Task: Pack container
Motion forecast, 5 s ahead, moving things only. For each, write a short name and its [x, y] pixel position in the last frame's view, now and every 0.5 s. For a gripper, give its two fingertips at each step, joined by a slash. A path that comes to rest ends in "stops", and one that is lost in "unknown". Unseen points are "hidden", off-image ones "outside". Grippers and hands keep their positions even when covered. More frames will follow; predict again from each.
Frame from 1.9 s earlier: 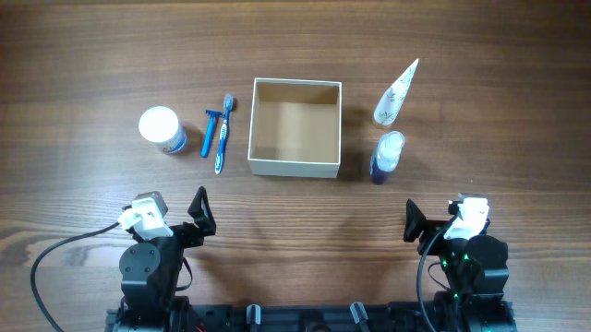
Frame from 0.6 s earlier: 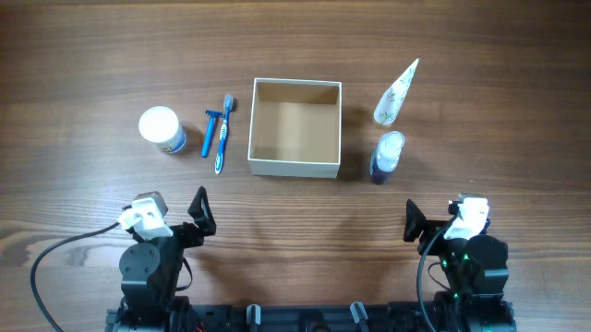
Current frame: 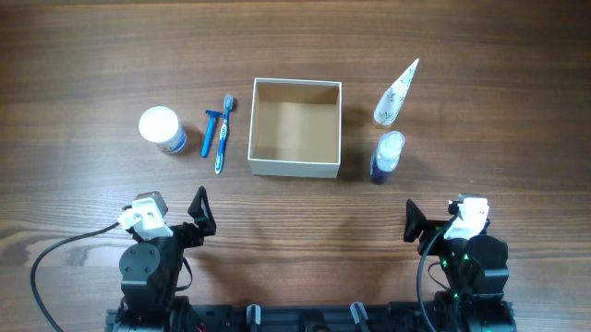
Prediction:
white patterned tube: [395, 95] [395, 95] [395, 95] [395, 95] [395, 95] [395, 95] [395, 95] [396, 93] [400, 79] [356, 61] [314, 98]
robot's right gripper: [409, 206]/[453, 207] [409, 206]/[453, 207] [409, 206]/[453, 207] [409, 206]/[453, 207] [416, 176]/[448, 181] [428, 134]/[476, 139] [401, 53]/[439, 73] [386, 84]/[418, 103] [404, 84]/[405, 84] [362, 65]/[365, 65] [315, 90]/[318, 90]

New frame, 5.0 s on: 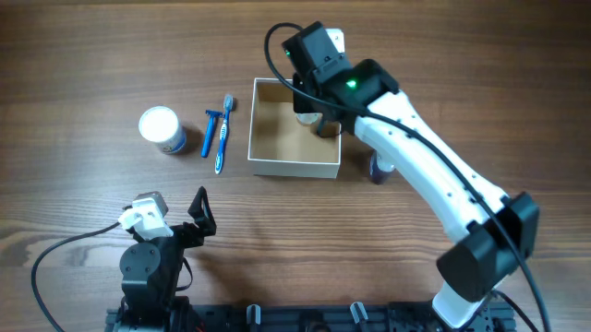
white patterned tube: [314, 98] [324, 93] [328, 90] [329, 89] [329, 89] [329, 89] [329, 89] hidden hidden [330, 86] [330, 86]
clear bottle with blue liquid: [386, 157] [386, 157] [386, 157] [386, 157] [386, 157] [383, 158] [365, 127] [319, 129] [320, 136] [329, 138] [329, 138]
robot's right gripper: [315, 90]/[318, 90] [331, 85]/[337, 85] [331, 75]/[382, 75] [390, 113]/[441, 124] [372, 145]/[412, 153] [380, 148]/[397, 151] [379, 111]/[401, 111] [302, 106]/[321, 102] [319, 122]/[338, 121] [314, 113]/[358, 113] [469, 85]/[516, 118]

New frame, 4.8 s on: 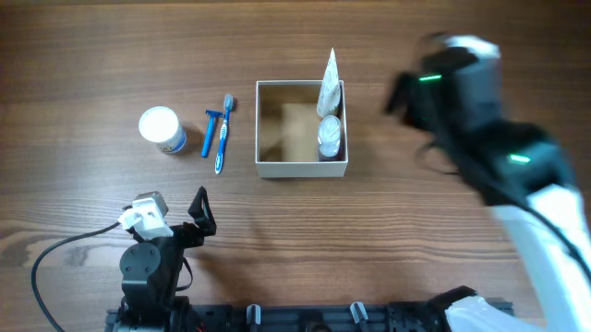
white round jar: [163, 129] [163, 129] [163, 129] [163, 129] [163, 129] [178, 123] [217, 107] [256, 90] [279, 96] [291, 115] [292, 113]
robot's left gripper: [156, 198]/[201, 189] [154, 193]/[200, 185] [135, 171]/[185, 161] [107, 85]/[164, 68] [133, 114]/[179, 100] [140, 129]/[180, 116] [144, 132]/[176, 122] [198, 65]/[238, 64] [275, 97]/[309, 105] [271, 99]/[313, 108] [215, 85]/[266, 91]
robot's right gripper: [402, 85]/[457, 104] [470, 89]/[512, 125] [458, 92]/[499, 126] stops

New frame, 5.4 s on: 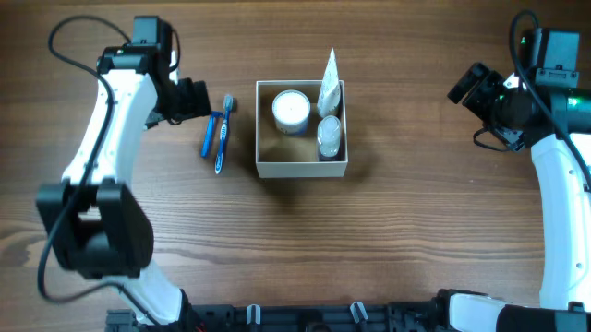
blue razor: [210, 132] [210, 132] [203, 133] [199, 130] [264, 122] [270, 139] stops
blue and white toothbrush: [223, 134] [223, 134] [223, 134] [223, 134] [223, 134] [223, 134] [223, 134] [223, 134] [217, 136] [240, 126] [261, 122]
robot's left gripper: [159, 120]/[204, 112] [180, 132]/[213, 128] [199, 130]/[204, 130] [198, 129]/[199, 128] [275, 108]/[279, 109] [268, 119]/[279, 120] [188, 109]/[231, 106] [201, 129]/[229, 131] [217, 129]/[218, 129] [229, 108]/[230, 108] [275, 103]/[276, 103]

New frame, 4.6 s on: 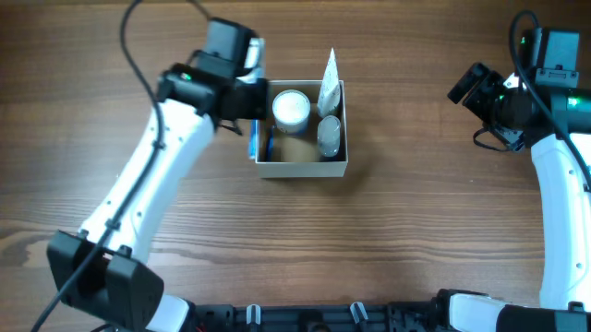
blue and white toothbrush: [255, 116] [263, 124] [268, 128] stops
robot's left gripper: [258, 98]/[259, 98] [272, 106]/[273, 106] [251, 104]/[277, 108] [94, 92]/[146, 74] [90, 97]/[143, 75] stops
robot's right gripper: [456, 93]/[496, 126] [456, 93]/[496, 126] [456, 93]/[496, 126] [456, 93]/[496, 126] [456, 93]/[496, 126] [455, 95]/[496, 128] [449, 121]/[504, 129] [422, 194]/[470, 196] [416, 200]/[462, 203] stops

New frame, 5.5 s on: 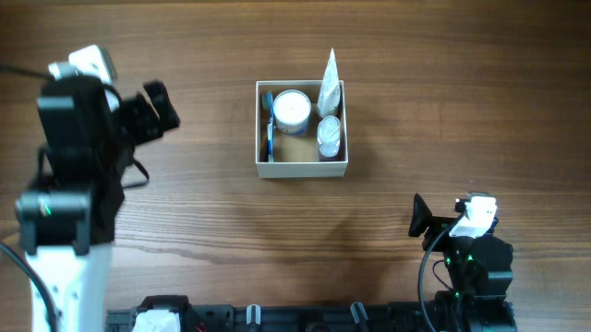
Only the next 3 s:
robot's left gripper: [104, 107]/[162, 90] [143, 184]/[192, 173] [161, 205]/[206, 197] stops

